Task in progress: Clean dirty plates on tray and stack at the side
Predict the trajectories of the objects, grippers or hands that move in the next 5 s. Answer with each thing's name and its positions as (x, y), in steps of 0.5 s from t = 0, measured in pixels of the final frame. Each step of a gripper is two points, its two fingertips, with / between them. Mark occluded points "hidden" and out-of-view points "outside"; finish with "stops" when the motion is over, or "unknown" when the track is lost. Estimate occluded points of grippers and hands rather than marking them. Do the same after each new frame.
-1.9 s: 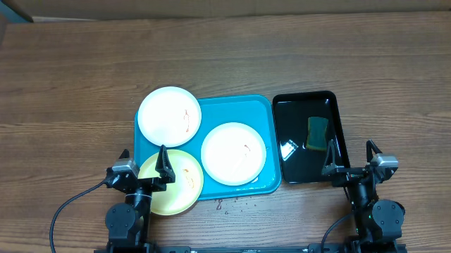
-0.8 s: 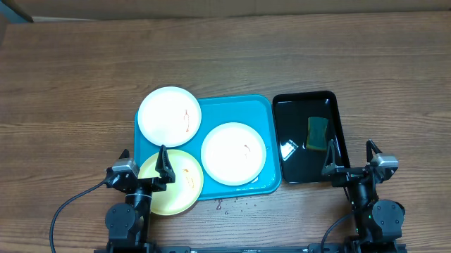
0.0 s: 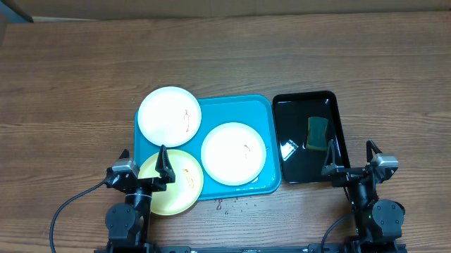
robot's left gripper: (128, 151)/(162, 146) (128, 151)/(162, 146) (128, 151)/(162, 146) (127, 150)/(161, 145) (119, 147)/(158, 146) (133, 138)/(166, 131) (181, 136)/(202, 134) (195, 147)/(207, 145) (198, 150)/(206, 149) (205, 149)/(207, 148) (203, 151)/(209, 150)
robot's right gripper: (332, 142)/(368, 142) (332, 142)/(368, 142) (332, 142)/(367, 142) (328, 143)/(361, 140) (338, 148)/(375, 142) (325, 123)/(363, 130) (319, 119)/(347, 126) (306, 131)/(332, 136) (307, 134)/(334, 139) (303, 134)/(329, 138) (304, 129)/(333, 134)

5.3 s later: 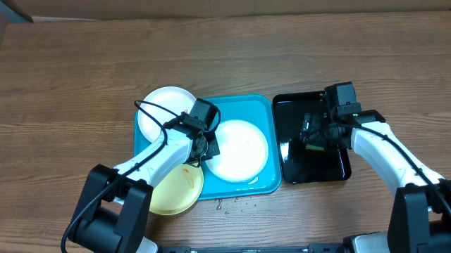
green and yellow sponge: (317, 134) (317, 135) (316, 137) (313, 136) (310, 136) (307, 136) (306, 136) (307, 139) (308, 141) (312, 143) (314, 142)
robot's right gripper: (304, 129)/(332, 134) (302, 139)/(323, 142) (302, 142)/(328, 148) (301, 129)/(324, 142) (298, 147)/(316, 153) (296, 132)/(320, 137) (303, 125)/(308, 126) (301, 137)/(322, 140) (307, 142)/(308, 142) (312, 138)/(312, 138) (314, 143)/(314, 143)

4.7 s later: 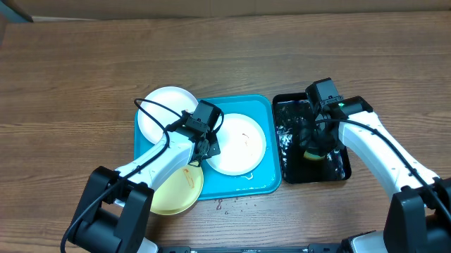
green and yellow sponge: (315, 144) (313, 141) (305, 136) (284, 133) (259, 135) (259, 140) (259, 141) (258, 141) (256, 142) (242, 147) (253, 134)
robot's right gripper: (314, 143)/(314, 143) (313, 138)/(313, 138) (312, 137)/(313, 137) (275, 131)/(275, 131) (259, 135)/(259, 135) (258, 142)/(262, 141) (260, 142)/(261, 142) (258, 143)/(258, 143) (256, 143)/(256, 143) (240, 149)/(240, 149) (253, 131)/(253, 131)

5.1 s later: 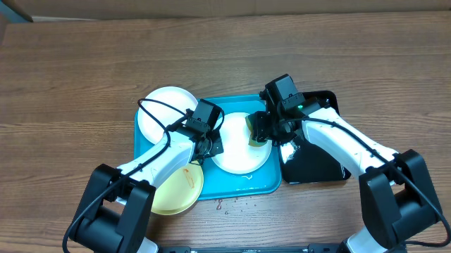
white plate: (240, 143) (240, 143) (240, 143) (240, 143) (239, 144) (236, 148) (234, 142) (236, 128) (254, 118) (286, 109) (303, 101)
green and yellow sponge: (256, 131) (254, 140) (252, 135) (279, 112) (314, 139) (317, 145) stops
robot's left gripper: (209, 148)/(210, 148) (210, 148)/(210, 148) (210, 148)/(210, 148) (209, 149)/(210, 149) (209, 149)/(209, 149) (205, 154)/(205, 154) (203, 142)/(204, 142) (203, 133)/(203, 133) (217, 115)/(217, 115) (253, 102)/(253, 102) (273, 90)/(273, 90)
robot's right gripper: (256, 132)/(256, 132) (257, 141)/(257, 141) (244, 146)/(244, 146) (285, 110)/(285, 110) (317, 142)/(317, 142) (305, 140)/(324, 145) (307, 122)/(341, 131) (307, 117)/(340, 125) (351, 101)/(380, 121) (362, 103)/(390, 125) (362, 103)/(390, 125)

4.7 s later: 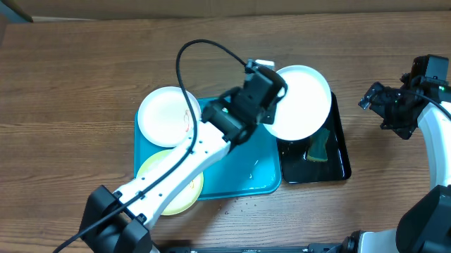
white plate: (295, 103) (308, 99) (318, 95) (318, 87) (316, 83) (288, 80) (228, 84) (145, 105) (81, 123) (86, 128) (87, 129)
robot's left gripper: (260, 97)/(260, 97) (282, 87)/(282, 87) (294, 85)/(294, 85) (299, 78)/(299, 78) (300, 73)/(300, 73) (272, 86)/(272, 86) (167, 80)/(167, 80) (60, 120)/(60, 120) (58, 144)/(58, 144) (61, 158)/(77, 135) (112, 143)/(127, 124)

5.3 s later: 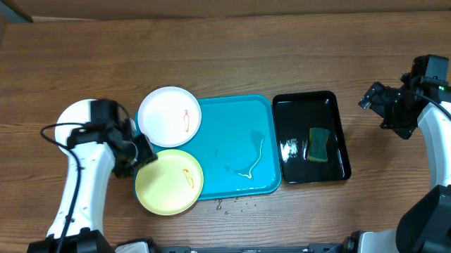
yellow plate: (169, 182) (169, 182) (169, 182) (171, 181) (183, 176) (210, 163) (215, 160) (216, 160) (221, 158) (227, 155) (227, 155)
robot's left gripper: (141, 164)/(155, 155) (131, 183)/(143, 176) (134, 196)/(144, 189) (137, 196)/(146, 190) (153, 196)/(162, 191) (188, 175)/(199, 173) (186, 176)/(198, 174) (180, 169)/(187, 168) (190, 160)/(196, 159) (193, 159)/(196, 159) (194, 159)/(195, 159)

